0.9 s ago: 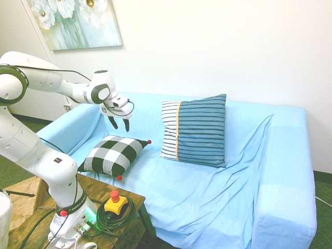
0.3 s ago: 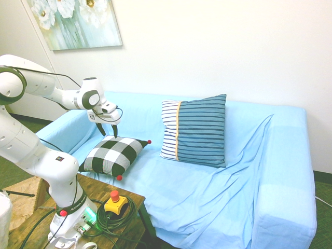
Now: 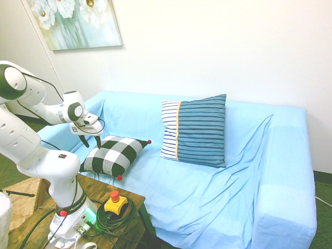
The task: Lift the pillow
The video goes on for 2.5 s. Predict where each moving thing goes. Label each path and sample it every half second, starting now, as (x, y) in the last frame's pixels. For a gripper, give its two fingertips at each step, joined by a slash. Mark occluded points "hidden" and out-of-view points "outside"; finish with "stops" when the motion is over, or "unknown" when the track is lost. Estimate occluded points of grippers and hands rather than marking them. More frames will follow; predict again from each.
black and white checkered pillow: (113, 155) (113, 155) (113, 155) (113, 154) (116, 149) (122, 136)
gripper: (101, 147)/(90, 147) (102, 167)/(92, 166) (104, 180)/(94, 178) (107, 180)/(98, 177) (113, 161)/(103, 159) (124, 128)/(115, 127)

